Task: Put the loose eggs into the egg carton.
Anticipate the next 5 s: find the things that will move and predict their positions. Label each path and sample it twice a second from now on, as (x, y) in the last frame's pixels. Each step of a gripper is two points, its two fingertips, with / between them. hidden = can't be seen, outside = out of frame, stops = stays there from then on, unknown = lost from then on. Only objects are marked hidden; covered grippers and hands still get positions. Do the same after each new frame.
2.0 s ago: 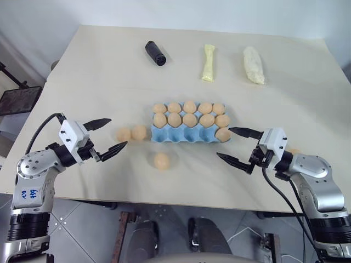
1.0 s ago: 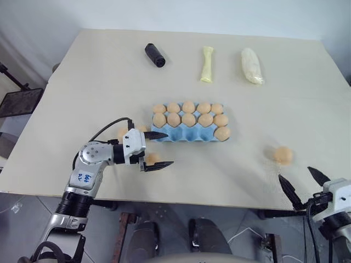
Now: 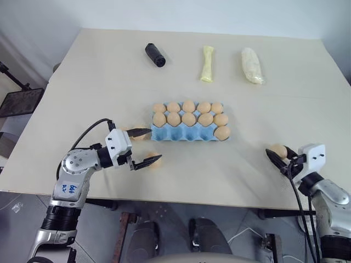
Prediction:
brown egg: (278, 152) (212, 121) (210, 132) (208, 133) (208, 133) (208, 133) (208, 133) stops
brown egg: (154, 161) (156, 161) (155, 161) (155, 161) (160, 160) (170, 152) (176, 147) (175, 141) (174, 136) (187, 131) (194, 131)
left gripper: (152, 130)/(162, 155) (134, 127)/(148, 149) (128, 133)/(143, 155) (111, 153)/(122, 175) (152, 142)/(165, 163) (163, 146)/(170, 158) (169, 145)/(176, 155) (173, 136)/(182, 148) (178, 127)/(188, 140) (181, 119)/(189, 138) (173, 118)/(184, 141)
right gripper: (284, 146)/(265, 149) (215, 113)/(201, 123) (209, 122)/(195, 142) (230, 146)/(224, 172) (229, 144)/(222, 170) (230, 143)/(221, 169) (231, 144)/(221, 169) (232, 145)/(221, 170) stops

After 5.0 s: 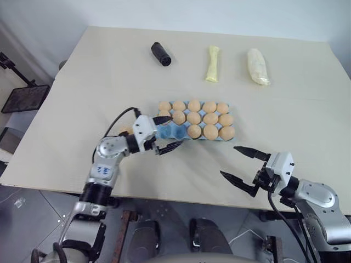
brown egg: (211, 132) (203, 131) (208, 132) stops
brown egg: (127, 133) (122, 134) (126, 134) (125, 134) (126, 134) (131, 132) (175, 118) (178, 129) stops
brown egg: hidden (137, 133) (141, 131) (140, 132) (141, 131) (145, 131) (144, 132) (144, 131) (144, 131) stops
left gripper: (173, 118)/(184, 141) (146, 129)/(160, 152) (89, 141)/(111, 155) (111, 129)/(127, 144) (126, 124)/(138, 139) (134, 124)/(142, 136) (179, 110)/(186, 124) (161, 113)/(169, 137) (105, 130)/(121, 148) (124, 124)/(139, 142) (141, 120)/(152, 136)
right gripper: (233, 147)/(220, 171) (227, 145)/(216, 169) (219, 142)/(211, 169) (220, 141)/(211, 168) (221, 141)/(211, 167) (223, 143)/(213, 168) (230, 144)/(216, 167) (230, 143)/(215, 166) (227, 138)/(214, 162) stops

